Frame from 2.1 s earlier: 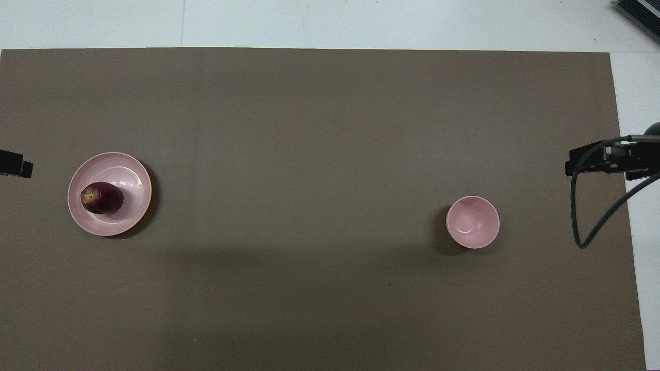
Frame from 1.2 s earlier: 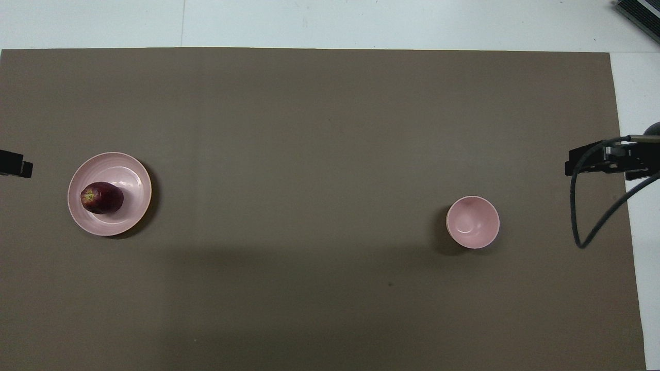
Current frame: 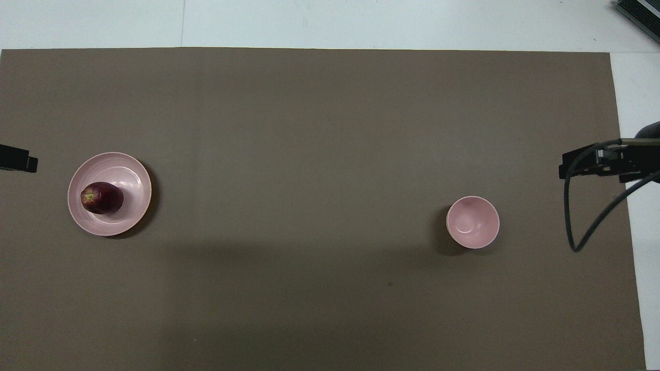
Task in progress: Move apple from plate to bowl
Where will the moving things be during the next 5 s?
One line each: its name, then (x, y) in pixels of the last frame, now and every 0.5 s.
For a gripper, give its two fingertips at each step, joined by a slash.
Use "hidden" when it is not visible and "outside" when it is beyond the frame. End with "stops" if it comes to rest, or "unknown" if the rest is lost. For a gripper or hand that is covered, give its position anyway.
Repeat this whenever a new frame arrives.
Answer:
dark red apple: (102, 198) (102, 198) (102, 198) (102, 198) (102, 198) (102, 197) (119, 186) (189, 167) (264, 156) (287, 163) (298, 167)
robot's left gripper: (28, 164)/outside (66, 159)/(14, 157) (89, 166)/(46, 164) (109, 176)/(70, 174) (105, 192)/(77, 191) (103, 193)/(80, 192) (102, 175)/(78, 175) (180, 158)/(161, 162) (269, 147)/(249, 155) (283, 152)/(263, 161) (294, 158)/(273, 166)
robot's right gripper: (620, 175)/(564, 172) (597, 180)/(543, 171) (539, 179)/(492, 162) (488, 177)/(447, 156) (438, 178)/(404, 151) (398, 180)/(369, 148) (380, 182)/(354, 147) (375, 184)/(349, 148) (341, 184)/(319, 146) (327, 179)/(309, 138) (311, 181)/(296, 138)

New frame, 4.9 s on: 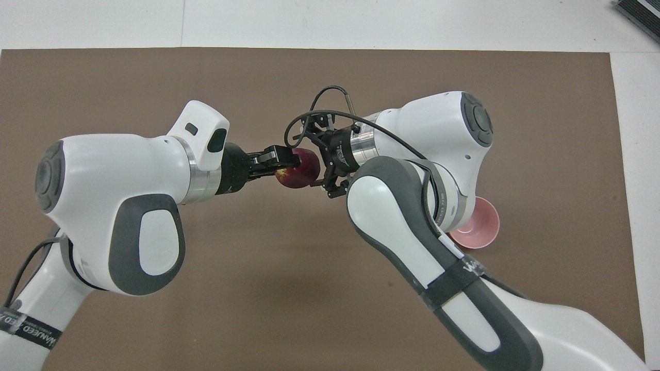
dark red apple: (298, 168) (295, 164) (294, 162) (307, 156) (348, 154) (409, 160) (453, 182) (471, 215) (471, 220) stops
robot's left gripper: (294, 158)/(274, 166) (291, 155)/(271, 164) (295, 154)/(262, 166) (251, 150)/(211, 158) (185, 138)/(137, 142) (122, 139)/(64, 137) (112, 143)/(53, 142) (76, 144)/(14, 143) (58, 160)/outside (59, 168)/outside (56, 181)/outside
robot's right gripper: (312, 181)/(296, 139) (305, 177)/(294, 146) (305, 174)/(294, 146) (311, 168)/(300, 139) (360, 156)/(343, 131) (422, 154)/(397, 142) (474, 166)/(446, 163) (484, 209)/(458, 206) (486, 208)/(460, 205) (509, 193)/(468, 189) (567, 177)/(517, 173)

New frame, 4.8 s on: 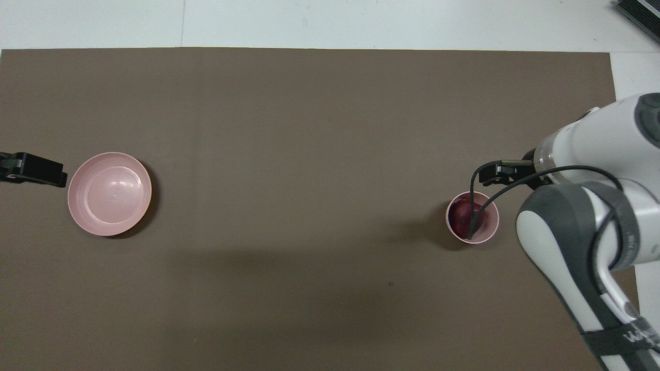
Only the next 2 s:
robot's right gripper: (530, 183)/(485, 180) (599, 180)/(545, 174) (623, 187)/(566, 178) (627, 186)/(568, 179) (637, 180)/(576, 174)

